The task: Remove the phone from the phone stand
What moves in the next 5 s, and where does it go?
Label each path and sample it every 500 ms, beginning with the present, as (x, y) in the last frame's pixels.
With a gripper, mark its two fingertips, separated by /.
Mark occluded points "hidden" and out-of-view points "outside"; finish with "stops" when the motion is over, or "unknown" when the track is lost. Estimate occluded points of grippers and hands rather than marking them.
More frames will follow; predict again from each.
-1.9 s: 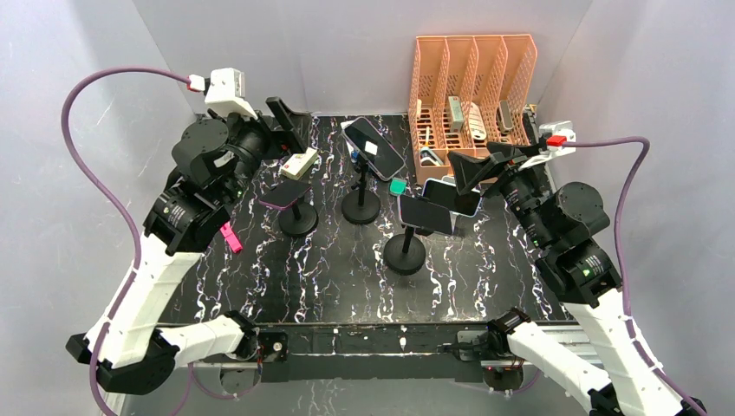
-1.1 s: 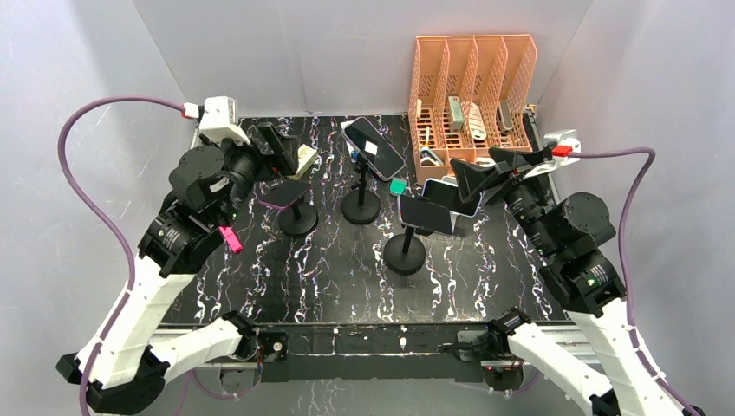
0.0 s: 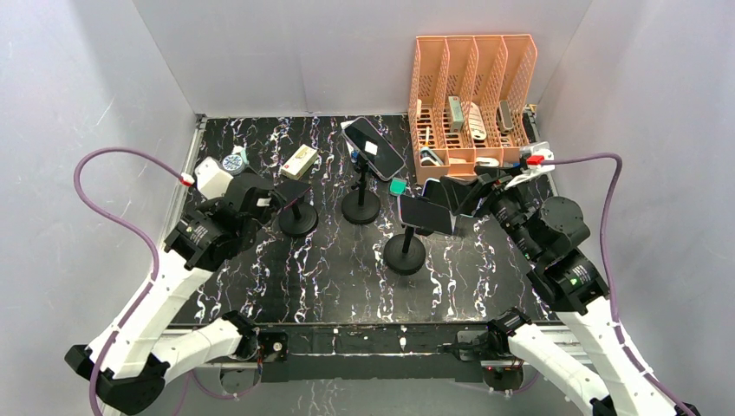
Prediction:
dark phone with purple edge: (284, 194) (284, 194) (284, 194) (284, 194) (284, 194) (287, 194) (295, 194) (303, 195) (309, 204) (330, 214) (344, 221)
black round-base phone stand: (295, 213) (295, 213) (295, 213) (295, 213) (295, 213) (296, 213) (298, 212) (302, 210) (308, 225) (333, 237) (349, 242)
robot's left gripper: (248, 216)/(274, 192) (257, 218)/(276, 191) (266, 218)/(284, 191) (258, 211)/(270, 189) (273, 208)/(281, 192) (279, 202)/(282, 196) (283, 200)/(286, 195) (295, 198)/(298, 195) (296, 204)/(299, 201) (319, 211)/(322, 209) (332, 221)/(334, 219)
robot's right gripper: (441, 175)/(473, 166) (439, 176)/(470, 166) (440, 177)/(471, 166) (439, 177)/(470, 167) (438, 177)/(469, 167) (438, 179)/(469, 169) (440, 180)/(470, 170) (440, 181)/(470, 169) (434, 182)/(463, 170) (430, 182)/(459, 169) (403, 188)/(426, 168)

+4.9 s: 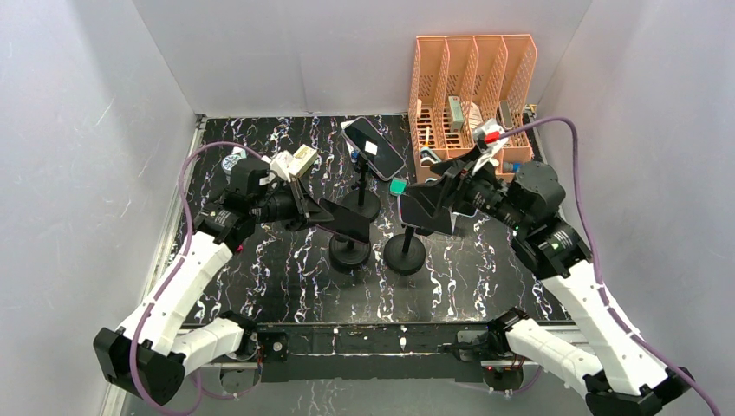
robot's left gripper: (331, 218)/(333, 217) (337, 219)/(339, 219) (336, 220)/(339, 219) (335, 220)/(337, 219) (330, 221)/(336, 219) (327, 222)/(337, 219) (314, 219)/(334, 212) (279, 210)/(305, 200) (306, 214)/(327, 205) (316, 215)/(326, 209) (320, 214)/(324, 211)
robot's right gripper: (406, 185)/(430, 166) (387, 183)/(407, 162) (354, 212)/(372, 182) (348, 216)/(368, 186) (354, 220)/(374, 190) (354, 222)/(373, 193) (355, 226)/(373, 196) (366, 210)/(390, 186) (368, 220)/(388, 191) (367, 225)/(386, 194) (366, 228)/(384, 197)

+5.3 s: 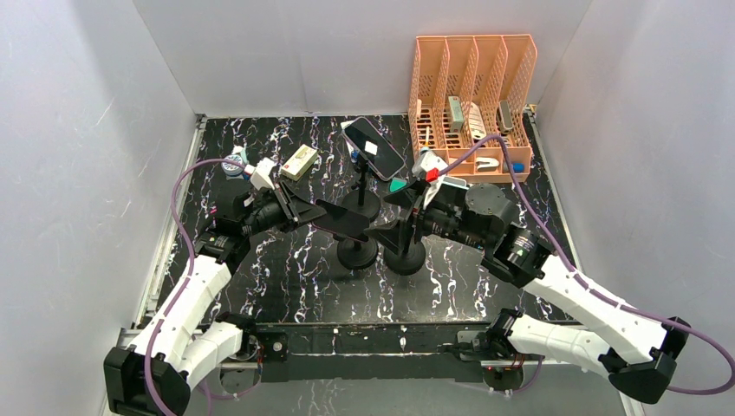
robot's left gripper: (323, 212)/(325, 210) (322, 213)/(323, 212) (320, 217)/(322, 216) (320, 217)/(322, 216) (320, 218)/(322, 217) (320, 218)/(322, 217) (319, 218)/(323, 216) (290, 194)/(306, 186) (265, 209)/(289, 195) (293, 224)/(313, 220) (316, 232)/(329, 232)
robot's right gripper: (364, 228)/(382, 198) (360, 231)/(378, 201) (340, 230)/(357, 198) (325, 242)/(339, 208) (317, 235)/(333, 202) (314, 239)/(330, 208) (315, 238)/(329, 212) (316, 233)/(332, 209) (323, 222)/(346, 204) stops

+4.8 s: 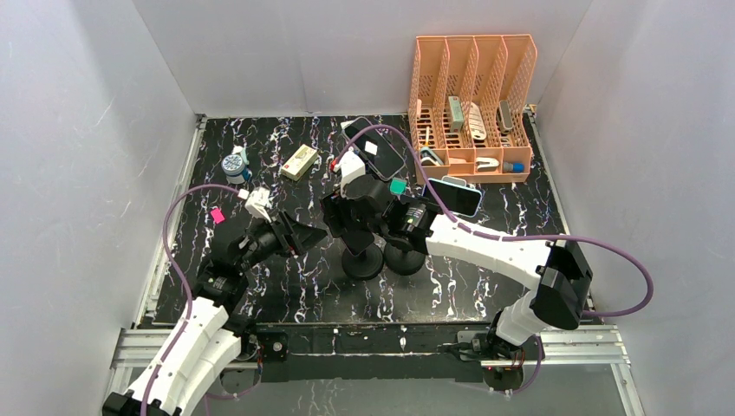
robot's left gripper: (312, 232)/(326, 232) (330, 234)/(340, 236) (328, 229)/(336, 230) (330, 228)/(338, 229) (333, 227)/(337, 228) (333, 227)/(336, 228) (332, 228)/(336, 229) (332, 228)/(336, 229) (326, 232)/(330, 232) stops

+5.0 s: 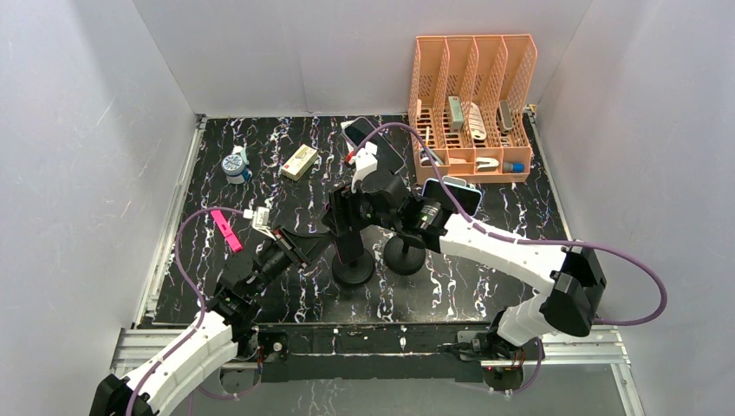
dark phone with purple edge: (346, 233) (348, 237) (347, 236) (339, 224) (345, 202) (341, 185) (338, 174) (336, 172) (333, 170) (324, 172) (307, 175)
robot's left gripper: (329, 234)/(332, 235) (328, 233)/(330, 233) (331, 229)/(334, 229) (319, 223)/(333, 222) (281, 194)/(304, 199) (311, 191)/(331, 209) (325, 185)/(336, 192) (324, 181)/(334, 187) (319, 178)/(330, 184) (324, 182)/(327, 184) (308, 185)/(311, 186)
robot's right gripper: (326, 217)/(350, 206) (331, 219)/(354, 208) (326, 223)/(345, 212) (319, 210)/(337, 198) (328, 188)/(348, 174) (328, 161)/(351, 152) (323, 157)/(347, 150) (323, 152)/(348, 148) (319, 151)/(346, 148) (313, 153)/(340, 150) (307, 163)/(335, 153)

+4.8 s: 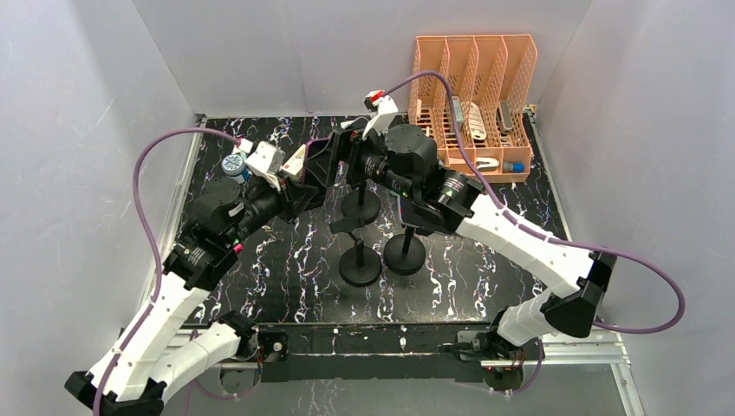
dark phone with purple edge: (316, 175) (287, 175) (288, 209) (309, 227) (310, 235) (310, 242) stops
robot's left gripper: (315, 186)/(318, 187) (289, 186)/(292, 187) (286, 217)/(289, 217) (310, 237)/(313, 237) (312, 248)/(314, 248) (303, 252)/(312, 249) (293, 250)/(308, 246) (285, 211)/(309, 208) (324, 220)/(344, 224) (335, 222)/(350, 226) (344, 221)/(350, 223)
robot's right gripper: (306, 161)/(336, 153) (318, 165)/(346, 151) (381, 190)/(410, 168) (380, 213)/(407, 191) (377, 219)/(403, 198) (376, 220)/(401, 200) (380, 220)/(407, 200) (385, 227)/(412, 207) stops

